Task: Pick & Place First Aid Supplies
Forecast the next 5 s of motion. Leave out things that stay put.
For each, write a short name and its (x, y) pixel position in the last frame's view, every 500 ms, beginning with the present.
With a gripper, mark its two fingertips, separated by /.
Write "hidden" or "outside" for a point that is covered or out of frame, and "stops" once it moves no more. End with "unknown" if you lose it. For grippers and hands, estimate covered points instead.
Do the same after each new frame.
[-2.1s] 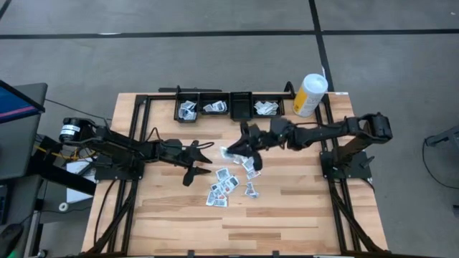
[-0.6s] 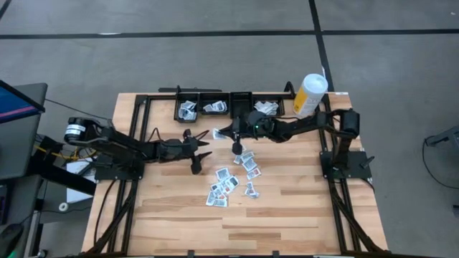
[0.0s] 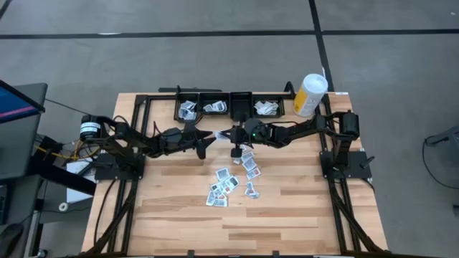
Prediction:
white and blue first aid packet: (221, 135) (223, 138) (226, 136) (228, 134) (228, 134) (228, 134) (227, 134) (227, 134) (228, 134) (228, 132) (222, 116)
robot's left gripper: (213, 133)/(216, 138) (217, 134)/(220, 138) (218, 136)/(218, 136) (218, 134)/(218, 134) (224, 142)/(224, 143) (227, 135)/(228, 139) (225, 132)/(226, 136) (224, 131)/(225, 135) (226, 134)/(228, 137) (226, 139)/(226, 140) (221, 115)/(221, 115)
robot's right gripper: (221, 133)/(221, 133) (220, 138)/(220, 137) (221, 139)/(222, 134) (224, 143)/(225, 134) (236, 146)/(236, 138) stops

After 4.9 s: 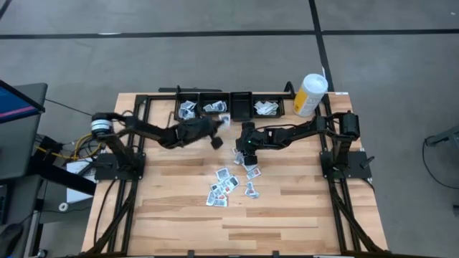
white and blue first aid packet: (224, 120) (214, 100) (214, 103) stops
white and blue first aid packet: (232, 182) (232, 182) (232, 182) (232, 182) (232, 182) (232, 182) (232, 182) (232, 182) (229, 175) (222, 163) (219, 161)
robot's left gripper: (223, 122)/(224, 122) (213, 101)/(214, 102) (210, 101)/(211, 102) (209, 101)/(212, 104) (214, 140)/(214, 144) (209, 155)/(210, 160) (211, 156)/(211, 160) (211, 156)/(211, 160) (211, 156)/(212, 160) (211, 154)/(212, 158) (214, 154)/(216, 157)
robot's right gripper: (238, 148)/(238, 141) (236, 148)/(236, 141) (236, 148)/(236, 141) (236, 148)/(236, 141) (230, 162)/(228, 155) (231, 179)/(229, 173) (233, 184)/(231, 177) (235, 180)/(234, 178) (233, 179)/(233, 179) (224, 160)/(224, 160) (221, 157)/(221, 157)

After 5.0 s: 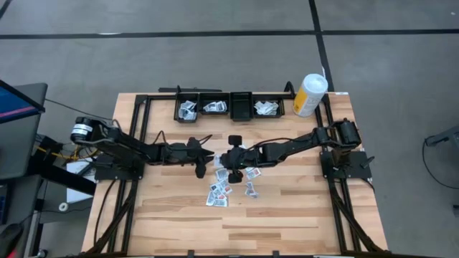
white and blue first aid packet: (219, 161) (219, 161) (219, 161) (217, 160) (217, 152) (215, 132) (213, 112) (212, 105) stops
robot's left gripper: (214, 154)/(216, 157) (215, 157)/(216, 160) (215, 156)/(216, 160) (216, 157)/(216, 157) (216, 157)/(216, 157) (215, 134)/(215, 134) (210, 106)/(210, 106) (212, 104)/(212, 104) (209, 101)/(211, 102) (210, 102)/(213, 104) (223, 129)/(224, 132)
robot's right gripper: (221, 157)/(221, 157) (222, 157)/(222, 157) (220, 157)/(220, 157) (219, 157)/(219, 157) (220, 159)/(220, 155) (229, 153)/(230, 145) (231, 153)/(232, 145) (231, 153)/(232, 145) (231, 153)/(232, 145) (231, 154)/(232, 146) (224, 169)/(223, 161)

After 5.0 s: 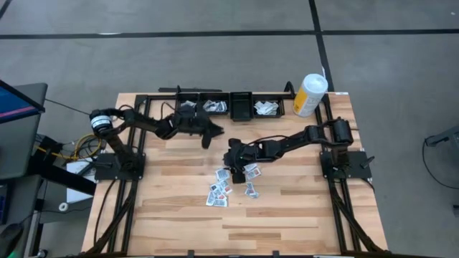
white and blue first aid packet: (223, 174) (222, 175) (223, 175) (223, 172) (224, 165) (223, 158) (220, 155) (219, 154) (218, 150) (213, 122) (210, 104)
robot's left gripper: (223, 129)/(224, 132) (218, 149)/(218, 152) (218, 154)/(218, 158) (217, 154)/(217, 158) (217, 159)/(217, 162) (216, 158)/(217, 161) (218, 153)/(219, 157) (219, 157)/(219, 157) (220, 155)/(220, 155) (217, 128)/(217, 128) (211, 107)/(211, 107)
robot's right gripper: (224, 169)/(223, 161) (225, 176)/(223, 169) (226, 177)/(225, 175) (223, 172)/(223, 171) (225, 162)/(225, 161) (226, 157)/(226, 156) (221, 155)/(221, 154) (221, 156)/(221, 154) (225, 155)/(225, 148) (230, 150)/(232, 140) (230, 150)/(232, 140)

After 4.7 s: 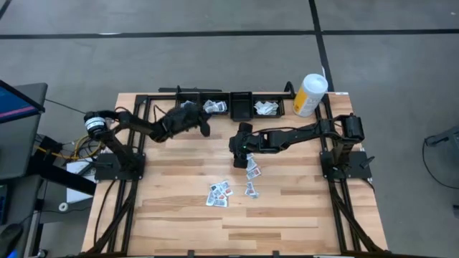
white and blue first aid packet: (209, 105) (210, 104) (211, 103) (213, 103) (217, 103) stops
robot's left gripper: (213, 113)/(213, 114) (212, 108)/(212, 108) (212, 108)/(212, 108) (211, 107)/(212, 107) (210, 106)/(213, 108) (210, 106)/(213, 109) (221, 123)/(223, 128) (211, 157)/(211, 161) (203, 180)/(200, 185) (203, 181)/(201, 186) (204, 184)/(202, 189)
robot's right gripper: (230, 150)/(232, 140) (230, 150)/(232, 140) (230, 150)/(232, 140) (230, 150)/(232, 140) (230, 150)/(232, 140) (230, 150)/(232, 140) (230, 151)/(232, 140) (229, 159)/(230, 149) (228, 159)/(228, 148) (224, 168)/(222, 157) (228, 176)/(224, 166)

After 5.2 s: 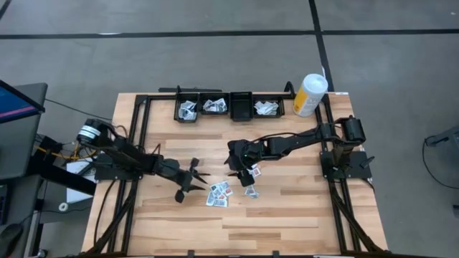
white and blue first aid packet: (217, 189) (217, 189) (217, 189) (217, 190) (218, 190) (219, 188) (219, 182) (216, 151) (215, 128) (216, 121) (217, 122)
robot's left gripper: (207, 184)/(205, 189) (212, 186)/(209, 191) (212, 184)/(209, 189) (212, 185)/(210, 190) (214, 188)/(211, 192) (213, 190)/(213, 190) (213, 182)/(213, 182) (213, 152)/(213, 152) (212, 129)/(212, 129) (206, 98)/(207, 100) (213, 113)/(214, 114)

